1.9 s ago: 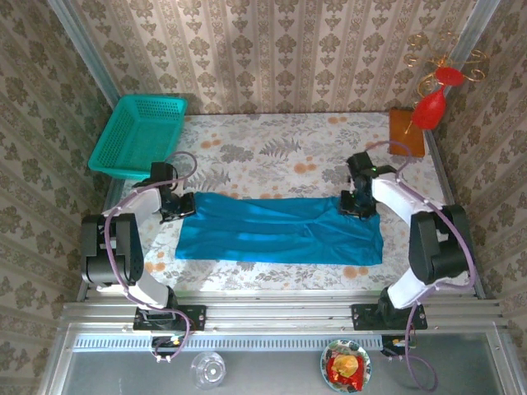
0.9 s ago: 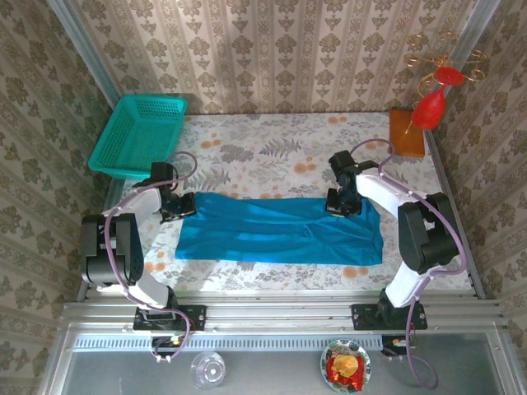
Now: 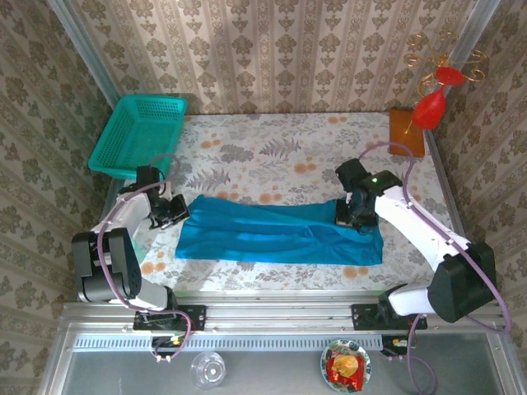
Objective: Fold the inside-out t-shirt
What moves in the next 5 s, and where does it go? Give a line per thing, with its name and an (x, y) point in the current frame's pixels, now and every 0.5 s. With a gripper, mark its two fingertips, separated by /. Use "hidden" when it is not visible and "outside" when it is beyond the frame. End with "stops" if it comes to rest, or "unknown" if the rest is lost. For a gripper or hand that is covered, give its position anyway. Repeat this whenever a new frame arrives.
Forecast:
robot's left gripper: (187, 217)/(187, 216) (180, 220)/(188, 216) (203, 197)/(211, 198) (195, 201)/(204, 205) (191, 201)/(196, 203) (185, 198)/(186, 198) (175, 195)/(183, 195) (179, 223)/(189, 221) (185, 229)/(191, 226) (186, 222)/(186, 222) (178, 232)/(178, 232)
robot's right gripper: (346, 224)/(346, 225) (338, 234)/(349, 236) (339, 223)/(351, 225) (340, 224)/(355, 227) (347, 227)/(359, 229) (355, 229)/(355, 229) (354, 226)/(363, 229) (350, 220)/(360, 223) (336, 222)/(347, 226) (331, 232)/(342, 236) (331, 232)/(342, 236)

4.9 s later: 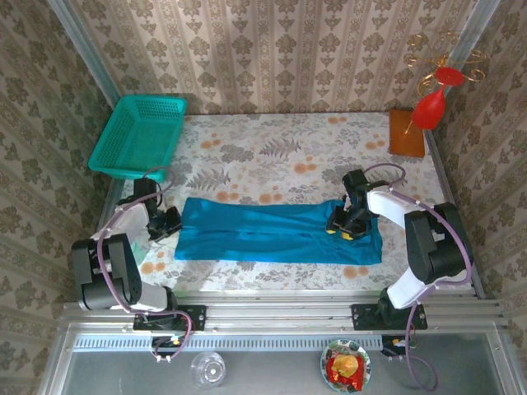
robot's left gripper: (178, 229)/(178, 229) (172, 226)/(178, 222) (179, 215)/(185, 211) (180, 212)/(187, 209) (182, 212)/(188, 209) (180, 213)/(187, 210) (180, 213)/(187, 209) (199, 205)/(206, 203) (257, 216)/(264, 215) (255, 217)/(262, 216) (252, 216)/(259, 215)
robot's right gripper: (331, 232)/(342, 236) (331, 228)/(343, 230) (324, 250)/(335, 248) (322, 248)/(323, 248) (322, 254)/(332, 252) (329, 249)/(330, 249) (308, 254)/(315, 252) (338, 244)/(349, 245) (348, 240)/(358, 243) (352, 237)/(353, 237) (365, 250)/(365, 251)

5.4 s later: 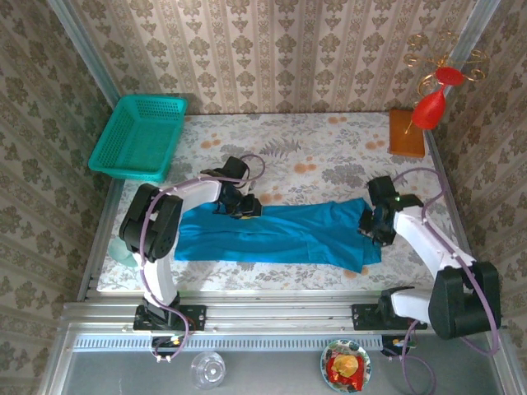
blue t-shirt: (279, 234) (280, 232) (281, 230) (282, 227) (282, 221) (281, 222) (280, 222) (281, 223) (281, 223) (280, 222) (277, 221)
robot's left gripper: (251, 216)/(259, 215) (221, 204)/(226, 202) (197, 218)/(201, 216) (193, 218)/(196, 217) (193, 217)/(196, 216) (188, 209)/(195, 206) (204, 215)/(207, 214) (199, 217)/(202, 216) (196, 209)/(200, 208) (193, 227)/(198, 225) (190, 219)/(194, 218)
robot's right gripper: (364, 233)/(372, 237) (357, 206)/(368, 211) (361, 197)/(361, 197) (368, 193)/(368, 193) (368, 179)/(368, 179) (362, 185)/(372, 190) (322, 218)/(333, 222) (329, 215)/(339, 221) (343, 210)/(354, 216) (349, 226)/(359, 234) (359, 205)/(372, 210)

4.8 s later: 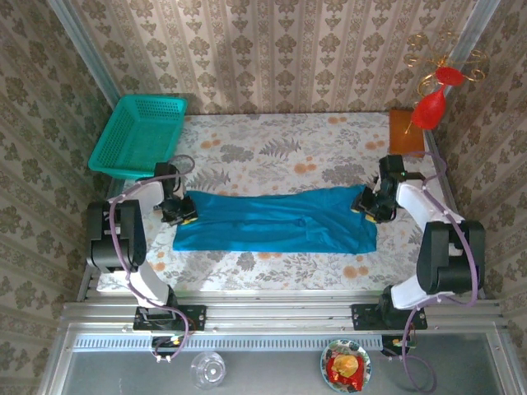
blue t-shirt: (278, 221) (277, 221) (276, 221) (274, 221) (274, 221) (274, 221) (273, 221) (273, 221) (273, 221) (290, 221) (312, 220)
robot's left gripper: (190, 220)/(194, 218) (190, 219)/(194, 217) (189, 219)/(193, 217) (188, 219)/(192, 217) (188, 218)/(192, 216) (187, 218)/(191, 216) (187, 218)/(191, 216) (187, 218)/(191, 216) (186, 217)/(190, 215) (185, 216)/(189, 214) (203, 216)/(204, 215)
robot's right gripper: (355, 211)/(366, 217) (357, 212)/(374, 216) (355, 217)/(371, 220) (354, 219)/(365, 221) (360, 220)/(364, 221) (349, 219)/(359, 222) (346, 218)/(361, 223) (344, 217)/(362, 223) (350, 221)/(353, 222) (361, 221)/(362, 221) (398, 214)/(398, 214)

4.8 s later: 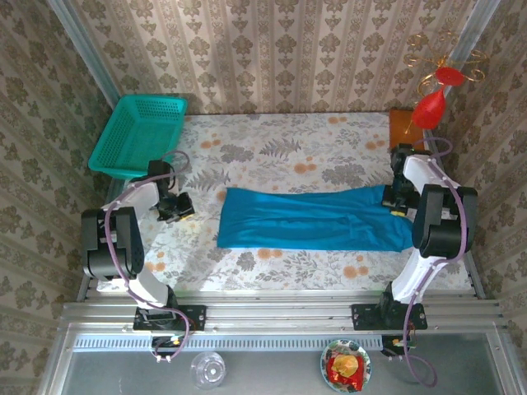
blue t-shirt: (315, 220) (306, 220) (286, 219) (280, 218) (274, 218) (274, 218) (273, 218) (270, 219) (261, 221) stops
robot's left gripper: (189, 215)/(192, 214) (223, 220)/(224, 219) (227, 219)/(227, 218) (229, 218)/(229, 218) (229, 218)/(229, 218) (213, 210)/(217, 208) (238, 212)/(250, 211) (240, 224)/(241, 224) (212, 227)/(221, 226) (213, 233)/(223, 232) (220, 232)/(221, 232)
robot's right gripper: (397, 214)/(398, 214) (358, 212)/(359, 212) (297, 211)/(297, 211) (265, 207)/(265, 207) (252, 206)/(253, 206) (240, 197)/(252, 201) (281, 213)/(294, 217) (302, 234)/(317, 238) (308, 235)/(322, 239) (289, 238)/(300, 241) (291, 243)/(301, 246)

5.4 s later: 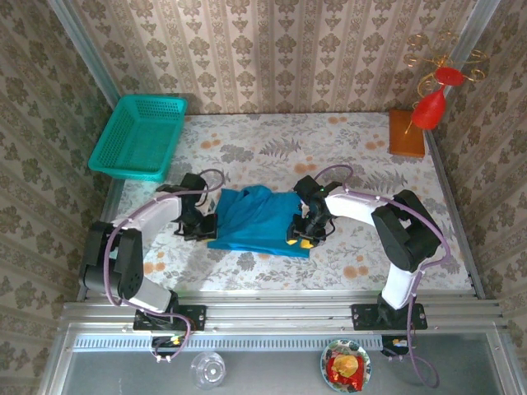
robot's left gripper: (213, 238)/(213, 238) (210, 244)/(214, 243) (224, 200)/(237, 200) (240, 198)/(252, 200) (228, 194)/(229, 194) (221, 197)/(223, 196) (213, 204)/(221, 202) (218, 243)/(224, 242) (211, 253)/(212, 252) (228, 226)/(228, 226) (252, 244)/(253, 244)
robot's right gripper: (292, 243)/(302, 246) (298, 242)/(311, 245) (302, 243)/(314, 246) (302, 243)/(315, 246) (303, 244)/(316, 247) (303, 244)/(316, 247) (301, 237)/(314, 240) (297, 235)/(309, 238) (301, 239)/(313, 242) (297, 226)/(309, 229) (292, 203)/(302, 207)

